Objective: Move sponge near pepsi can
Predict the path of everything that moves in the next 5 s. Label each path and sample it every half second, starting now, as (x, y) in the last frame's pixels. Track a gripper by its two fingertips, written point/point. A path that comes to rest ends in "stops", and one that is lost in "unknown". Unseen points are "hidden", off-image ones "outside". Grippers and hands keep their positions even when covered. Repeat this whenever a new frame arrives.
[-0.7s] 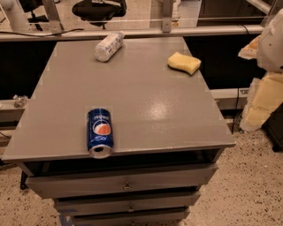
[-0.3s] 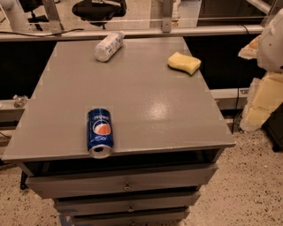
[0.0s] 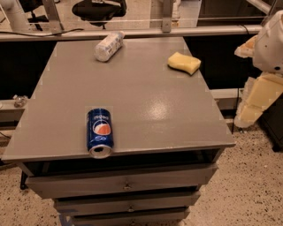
yellow sponge: (184, 63) (184, 63) (184, 63) (184, 63) (184, 63) (184, 63) (182, 64) (181, 65) (176, 68) (171, 75) (167, 90)
robot gripper: (239, 124)/(235, 53) (214, 108)/(219, 48) (197, 94)/(210, 43) (185, 82)/(204, 41) (178, 77)/(200, 44) (174, 75)/(195, 49) (175, 73)/(189, 54) (176, 71)/(184, 59) (173, 73)/(178, 63) (168, 80)/(172, 68) (164, 96)/(165, 80)

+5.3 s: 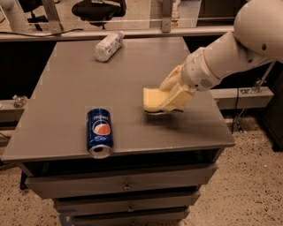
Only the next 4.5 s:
yellow sponge: (164, 101) (152, 114) (141, 129) (139, 130) (138, 130) stops
robot gripper: (160, 108)/(161, 88) (149, 123)/(147, 102) (139, 139)/(135, 116) (137, 139)/(133, 117) (137, 142)/(132, 111) (139, 146)/(133, 103) (140, 150)/(133, 95) (155, 139)/(147, 82) (170, 129)/(162, 68) (180, 109)/(178, 50)

